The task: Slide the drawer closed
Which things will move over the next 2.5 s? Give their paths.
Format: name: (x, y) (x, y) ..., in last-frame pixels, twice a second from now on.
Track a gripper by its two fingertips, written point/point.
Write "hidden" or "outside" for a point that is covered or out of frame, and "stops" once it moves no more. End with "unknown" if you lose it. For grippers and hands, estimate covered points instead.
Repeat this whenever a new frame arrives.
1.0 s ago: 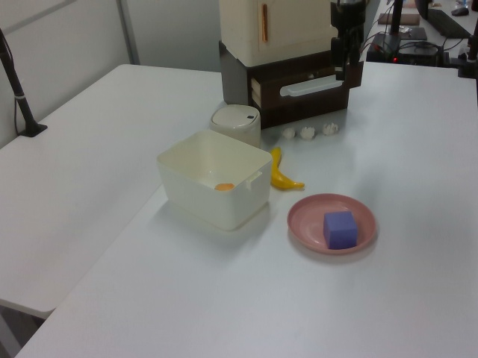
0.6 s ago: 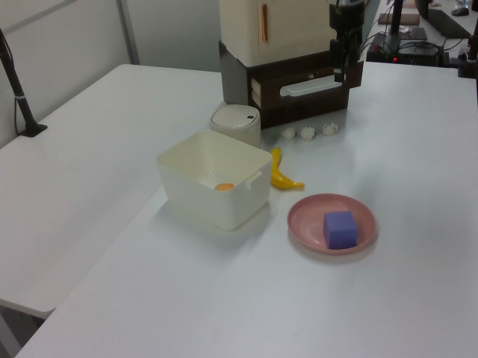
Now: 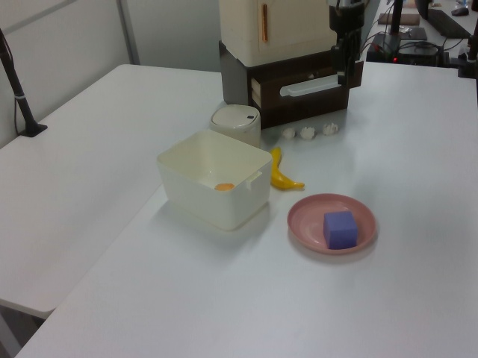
dark brown drawer with white handle: (308, 84) (308, 84) (308, 84) (304, 80) (300, 74) (300, 73)
gripper: (351, 74)/(343, 83) (337, 94)/(337, 94) (320, 109)/(320, 110) (306, 97)/(305, 97) (301, 89)/(301, 89) (306, 91)/(303, 92)

